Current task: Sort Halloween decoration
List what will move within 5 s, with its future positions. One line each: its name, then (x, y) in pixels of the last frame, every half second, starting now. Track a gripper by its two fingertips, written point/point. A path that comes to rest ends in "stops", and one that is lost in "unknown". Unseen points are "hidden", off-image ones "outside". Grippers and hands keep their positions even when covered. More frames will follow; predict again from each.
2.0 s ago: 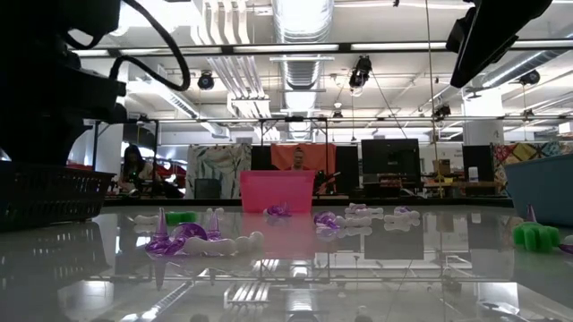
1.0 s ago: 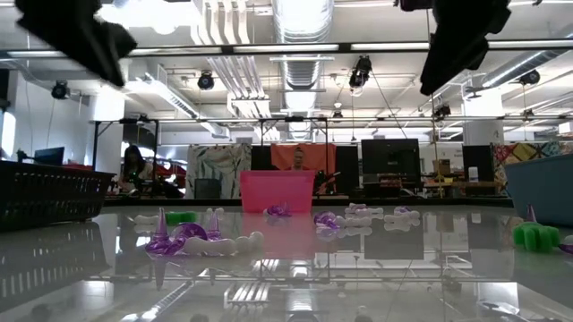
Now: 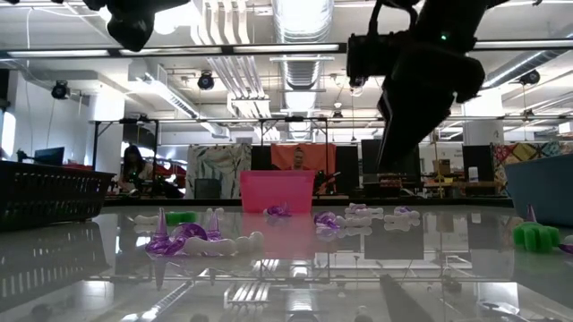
white plastic bone: (397, 219) (397, 219) (399, 219) (362, 166) (295, 123) (286, 134) hidden hidden hidden hidden hidden
robot's left gripper: outside outside outside outside outside outside outside outside outside (195, 10)/outside (213, 76)/(213, 69)
robot's right gripper: (382, 172)/(380, 170) (395, 211)/(392, 207) (395, 226)/(395, 225) (355, 161)/(355, 161) (299, 121)/(299, 121) (285, 138)/(285, 138) (281, 175)/(281, 175) (281, 177)/(282, 177) (288, 163)/(291, 162) (312, 113)/(313, 116) (341, 61)/(340, 71)

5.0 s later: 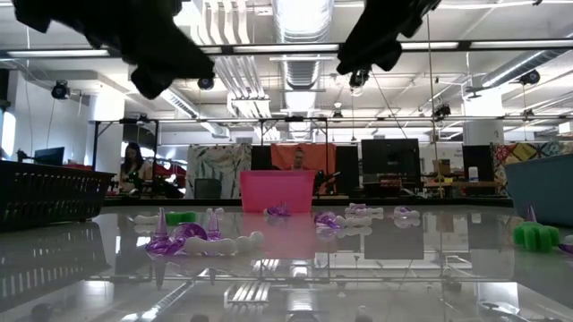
robot's left gripper: (213, 76)/(213, 69) (213, 162)/(212, 163) (214, 192)/(212, 194) (214, 194)/(211, 197) (215, 193)/(212, 197) (213, 198)/(210, 202) (215, 197)/(213, 201) (213, 199)/(211, 203) (217, 195)/(216, 199) (221, 192)/(219, 196) (216, 196)/(214, 201)
robot's right gripper: (341, 61)/(340, 71) (358, 49)/(356, 61) (364, 41)/(362, 54) (364, 42)/(362, 54) (364, 41)/(362, 54) (365, 45)/(363, 57) stops

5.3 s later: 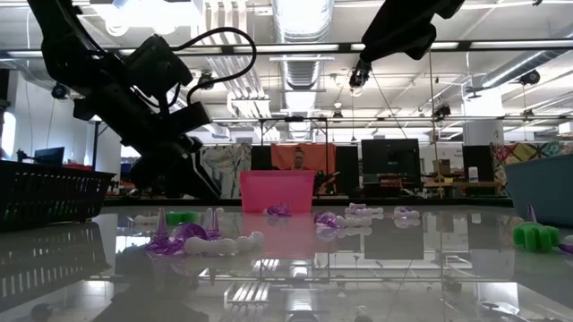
white plastic bone: (215, 211) (215, 211) (215, 211) (210, 210) (197, 208) (185, 206) (176, 206) (171, 205) (165, 205) stops
robot's left gripper: (217, 196)/(215, 200) (221, 192)/(219, 195) (214, 199)/(211, 203) (217, 197)/(214, 199) (215, 199)/(213, 201) (218, 216)/(216, 219) (220, 213)/(219, 214) (222, 183)/(222, 183) (239, 117)/(239, 117) (272, 141)/(272, 141) (279, 161)/(279, 161)

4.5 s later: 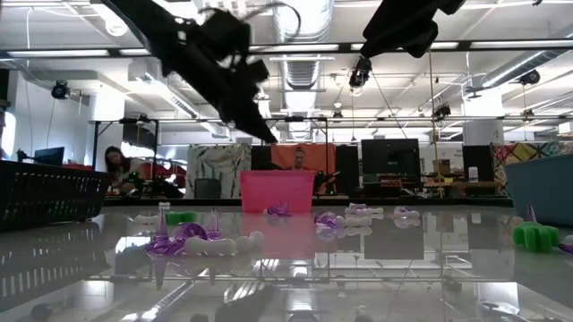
white plastic bone: (165, 205) (165, 205) (165, 205) (165, 205) (165, 205) (165, 205) (165, 205) (166, 202) (175, 190) (184, 178) (205, 152)
robot's left gripper: (272, 141)/(272, 141) (279, 161)/(279, 161) (257, 142)/(259, 142) (196, 141)/(198, 141) (167, 172)/(169, 173) (158, 188)/(163, 191) (158, 197)/(163, 200) (159, 203)/(163, 206) (162, 205)/(162, 205) (177, 185)/(177, 185) (193, 155)/(193, 155)

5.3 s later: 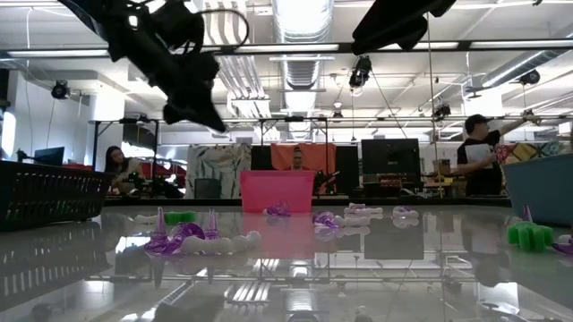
white plastic bone: (222, 131) (271, 126) (274, 137) hidden hidden hidden hidden hidden hidden hidden hidden
translucent purple toy: (402, 212) (402, 212) (402, 212) (402, 212) (402, 212) (402, 212) (402, 212) (402, 212) (392, 196) (381, 176) (423, 142)
robot's left gripper: (222, 131)/(222, 131) (267, 124)/(267, 124) (269, 137)/(269, 137) (272, 113)/(272, 113) (257, 37)/(257, 37) (216, 38)/(216, 38) (213, 46)/(213, 46) (213, 49)/(213, 49) (213, 50)/(213, 50) (213, 50)/(213, 50) (220, 71)/(220, 71)
robot's right gripper: (355, 41)/(353, 51) (353, 38)/(351, 48) (353, 37)/(352, 48) (347, 45)/(351, 59) (372, 107)/(380, 113) (380, 151)/(389, 154) (393, 191)/(402, 190) (394, 209)/(401, 207) (388, 207)/(389, 206) (381, 196)/(381, 196) (385, 129)/(385, 129)

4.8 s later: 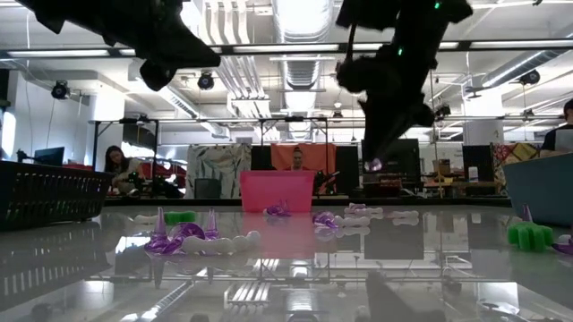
translucent purple toy: (373, 165) (497, 109) (568, 140) hidden hidden hidden hidden hidden hidden hidden hidden
green plastic toy: (180, 217) (180, 217) (180, 217) (180, 217) (180, 217) (180, 217) (180, 217) (181, 217) (185, 212) (188, 208) (182, 174)
robot's left gripper: (218, 62)/(218, 62) (220, 72)/(220, 72) (222, 68)/(222, 68) (222, 66)/(222, 66) (221, 65)/(221, 65) (217, 57)/(217, 57) (202, 123)/(202, 123) (185, 181)/(180, 182) (182, 214)/(173, 218) (178, 219)/(175, 221) (201, 178)/(199, 178)
robot's right gripper: (368, 157)/(368, 157) (494, 106)/(494, 106) (565, 134)/(565, 134) (549, 133)/(552, 134) (528, 111)/(532, 115) (468, 79)/(469, 89) (457, 78)/(458, 87) (453, 77)/(454, 87) (450, 75)/(451, 85) (445, 75)/(446, 84) (441, 75)/(442, 84)

